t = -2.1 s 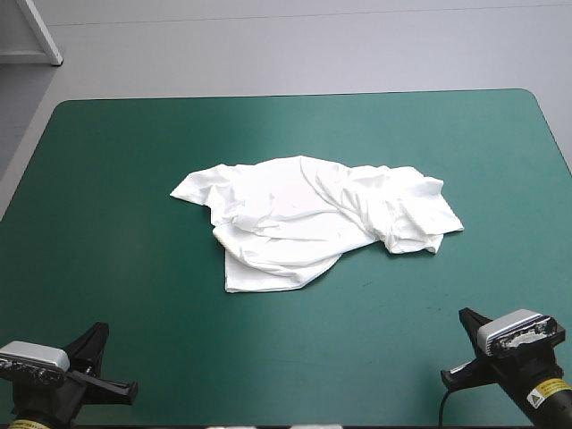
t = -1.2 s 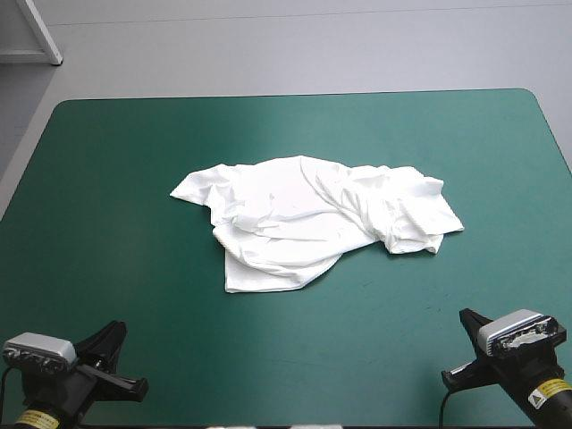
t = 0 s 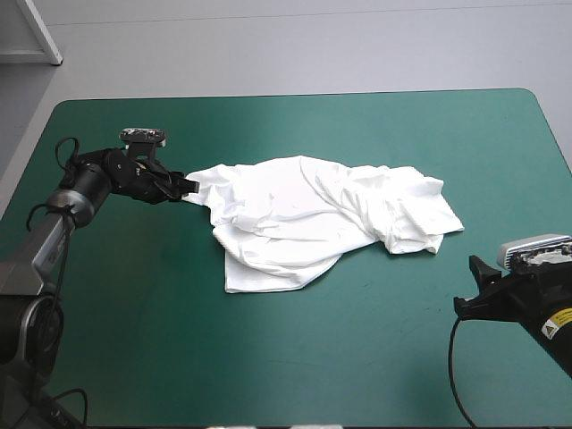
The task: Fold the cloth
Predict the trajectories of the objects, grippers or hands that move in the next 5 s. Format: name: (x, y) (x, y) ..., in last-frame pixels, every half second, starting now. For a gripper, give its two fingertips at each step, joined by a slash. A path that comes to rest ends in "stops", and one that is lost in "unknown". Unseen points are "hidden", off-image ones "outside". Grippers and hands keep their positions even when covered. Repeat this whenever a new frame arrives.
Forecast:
white T-shirt: (313, 214) (313, 214) (313, 214) (314, 214) (314, 214) (314, 214) (314, 214) (316, 210) (322, 201) (305, 170) (296, 180)
left gripper: (181, 174)/(181, 196) (188, 172)/(186, 192) (198, 182)/(194, 194) (202, 188)/(199, 194) (203, 189)/(200, 194) (203, 189)/(200, 194) (203, 189)/(200, 194) (195, 178)/(192, 183) (178, 157)/(175, 162) (169, 147)/(166, 151) outside
right gripper: (469, 258)/(476, 256) (470, 261)/(476, 258) (471, 261)/(478, 259) (458, 249)/(463, 240) (446, 236)/(448, 222) (445, 228)/(446, 217) (443, 221)/(444, 212) (449, 189)/(450, 182) (463, 131)/(465, 124) (470, 101)/(472, 95) outside

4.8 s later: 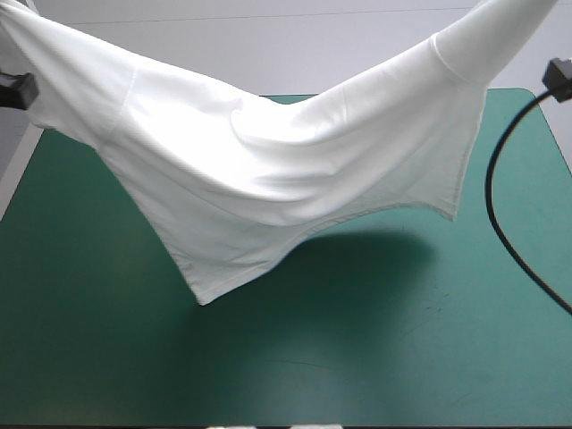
white T-shirt: (284, 140) (308, 224) (299, 243) (312, 237) stops
left gripper: outside outside (123, 26)/(121, 33) (180, 80)/(177, 86) (200, 117)/(192, 128) (182, 102)/(174, 126) (137, 111)/(133, 147) (141, 272)/(134, 303) (157, 320)/(152, 347) (166, 328)/(160, 341) (168, 331)/(163, 340)
right gripper: outside outside (493, 15)/(495, 8) (458, 72)/(460, 66) (445, 108)/(441, 89) (459, 95)/(454, 64) (475, 156)/(472, 117) (490, 250)/(487, 216) (490, 270)/(489, 244) (494, 283)/(492, 263) (480, 309)/(477, 284)

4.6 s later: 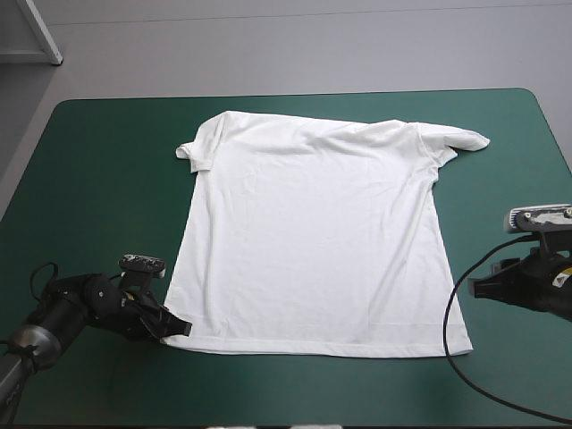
white T-shirt: (316, 239) (316, 239) (316, 239) (315, 239) (314, 223) (316, 179) (324, 127) (325, 150) (275, 194) (306, 144) (308, 66)
left gripper: (167, 329)/(161, 340) (168, 331)/(163, 340) (170, 333)/(166, 339) (170, 333)/(166, 339) (173, 302)/(169, 308) (178, 247)/(175, 253) outside outside outside outside (157, 5)/(155, 12)
right gripper: (494, 284)/(492, 265) (479, 312)/(475, 287) (463, 339)/(458, 309) (451, 347)/(449, 325) (449, 298)/(448, 291) (454, 215)/(454, 209) outside outside outside outside outside

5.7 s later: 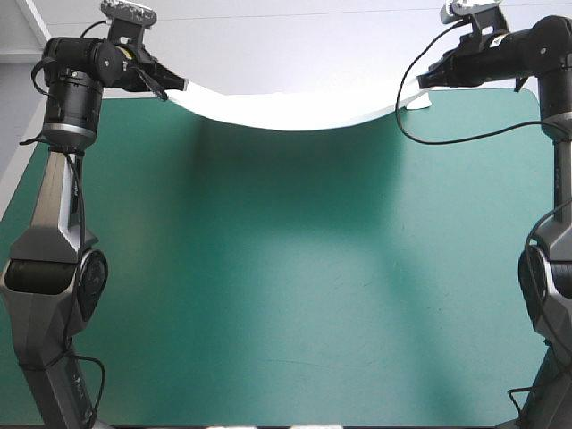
white T-shirt: (295, 105) (296, 142) (298, 178) (301, 209) (301, 225) stops
left gripper: (170, 82)/(167, 88) (158, 150)/(155, 155) (144, 221)/(141, 227) (135, 292)/(132, 297) (143, 328)/(139, 340) (153, 316)/(145, 339) (164, 264)/(156, 288) (174, 189)/(170, 213) (169, 178)/(166, 201) (182, 181)/(181, 198) (188, 187)/(185, 193)
right gripper: (432, 76)/(432, 70) (443, 161)/(443, 154) (454, 244)/(454, 238) (462, 306)/(462, 299) (465, 330)/(466, 314) (466, 331)/(465, 300) (462, 289)/(459, 259) (457, 248)/(453, 217) (457, 229)/(455, 198) (456, 227)/(454, 197) (446, 224)/(443, 195)

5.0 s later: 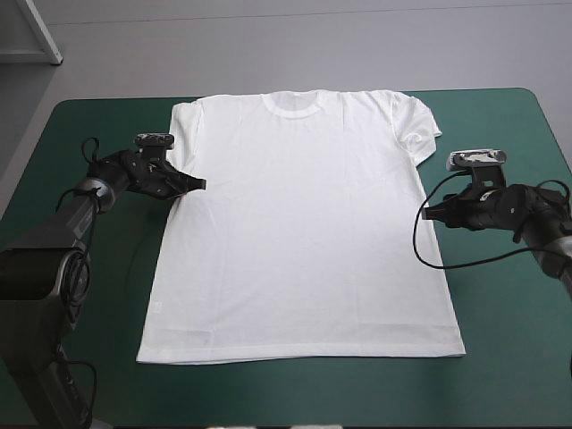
white T-shirt: (300, 227) (300, 227) (300, 227) (304, 222) (298, 183) (295, 124) (295, 131) (295, 139) (297, 145) (299, 152) (301, 192)
left gripper: (188, 187)/(185, 193) (188, 187)/(185, 193) (188, 187)/(185, 193) (182, 180)/(179, 186) (150, 91)/(148, 97) (85, 22)/(83, 30) (118, 29)/(115, 37) (151, 45)/(149, 52) (166, 106)/(164, 113) (180, 168)/(177, 174) (165, 224)/(161, 229)
right gripper: (448, 225)/(445, 197) (425, 206)/(422, 182) (411, 192)/(410, 186) (414, 158)/(413, 151) (435, 98)/(435, 92) (500, 44)/(503, 36) (466, 45)/(468, 37) (433, 54)/(432, 47) (425, 113)/(424, 106) (419, 172)/(417, 166) (436, 249)/(434, 243)

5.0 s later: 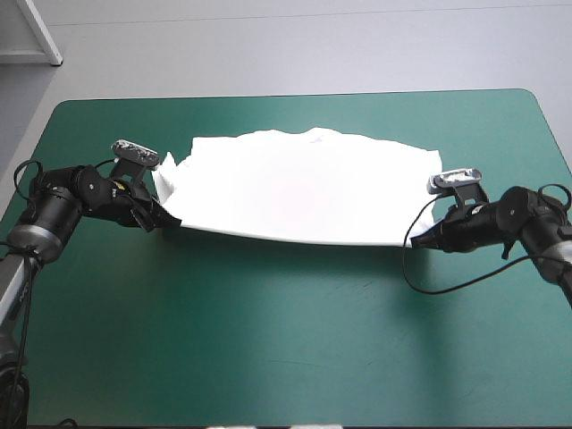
white T-shirt: (301, 188) (302, 242) (301, 251) (301, 251) (301, 251) (301, 251) (301, 251) (301, 251) (303, 251) (306, 251) (309, 251)
left gripper: (165, 217)/(162, 223) (156, 297)/(152, 302) (164, 293)/(153, 315) (159, 233)/(150, 262) (144, 220)/(139, 246) (148, 227)/(144, 249) (156, 236)/(153, 247) (156, 241)/(153, 247) (175, 243)/(171, 249) (204, 243)/(197, 257) (228, 242)/(214, 269)
right gripper: (435, 243)/(433, 237) (444, 312)/(442, 306) (450, 328)/(446, 298) (450, 249)/(444, 224) (448, 223)/(443, 201) (446, 217)/(441, 196) (445, 216)/(441, 196) (445, 216)/(441, 196) (445, 216)/(440, 196) (447, 224)/(443, 201) (453, 237)/(447, 209)

